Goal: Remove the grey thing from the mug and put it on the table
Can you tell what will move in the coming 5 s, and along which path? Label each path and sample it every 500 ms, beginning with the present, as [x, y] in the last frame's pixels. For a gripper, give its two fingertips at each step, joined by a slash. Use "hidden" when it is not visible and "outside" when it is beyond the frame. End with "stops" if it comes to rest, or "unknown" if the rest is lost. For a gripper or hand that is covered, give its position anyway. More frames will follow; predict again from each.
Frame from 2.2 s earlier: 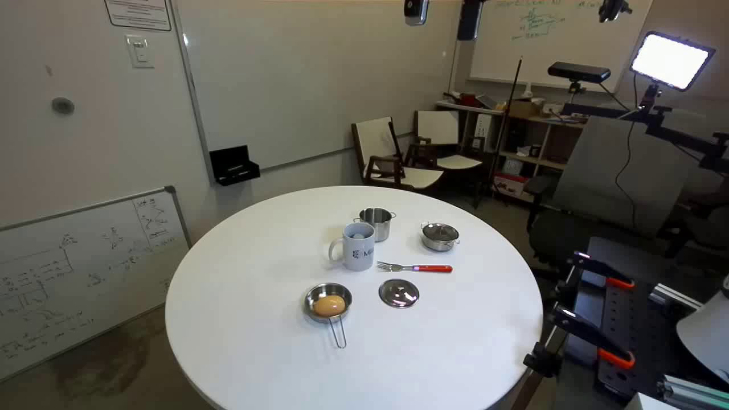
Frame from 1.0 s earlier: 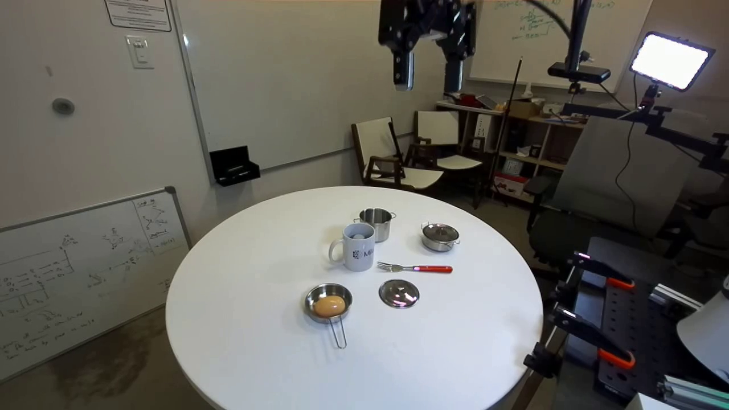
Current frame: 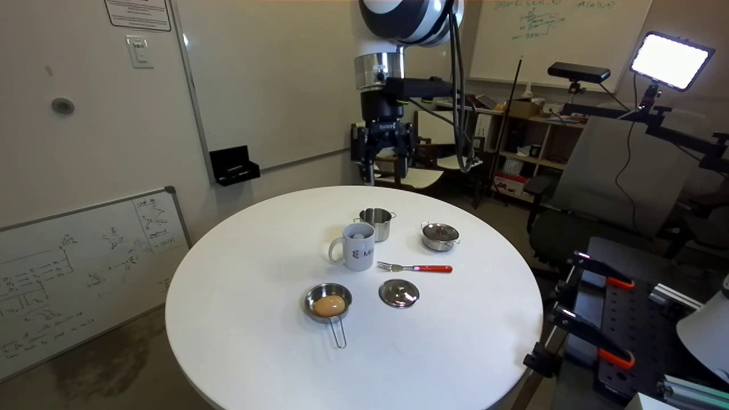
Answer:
gripper: [401, 176]/[371, 185] [401, 182]/[372, 193] [384, 197]/[359, 209] [371, 211]/[353, 221] [365, 218]/[349, 227] [365, 223]/[349, 232] [367, 225]/[352, 233] stops

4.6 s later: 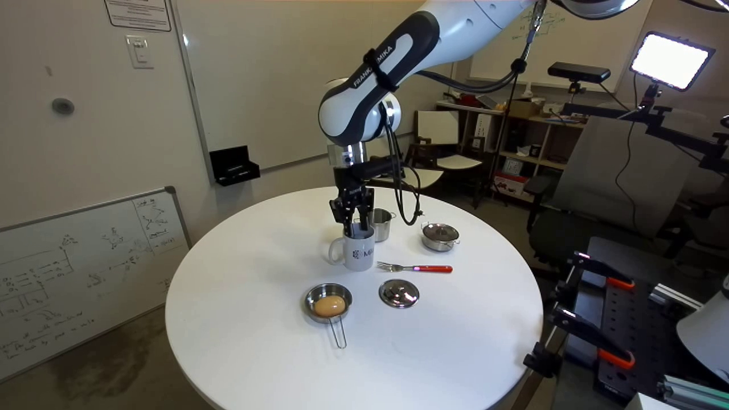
small grey shaker bottle: [359, 249] [359, 249] [359, 247] [359, 244] [359, 241] [356, 215] [374, 199] [406, 212] [407, 214] [407, 220] [407, 225]
gripper: [366, 229]/[352, 236] [368, 234]/[354, 242] [368, 239]/[357, 246] [366, 239]/[358, 244] [363, 231]/[354, 235] [361, 204]/[352, 208] [380, 189]/[370, 193] [412, 202]/[401, 206] [412, 202]/[402, 207] [419, 214]/[409, 218] [420, 221]/[410, 225]

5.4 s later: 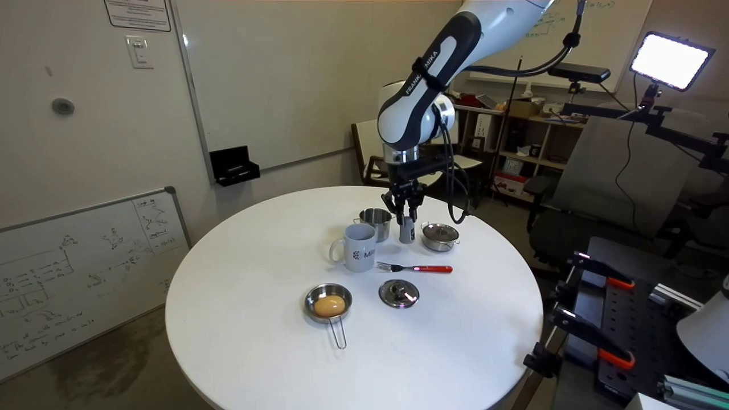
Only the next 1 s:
gripper: [413, 220]/[403, 224] [409, 228]/[399, 232] [404, 232]/[395, 235]

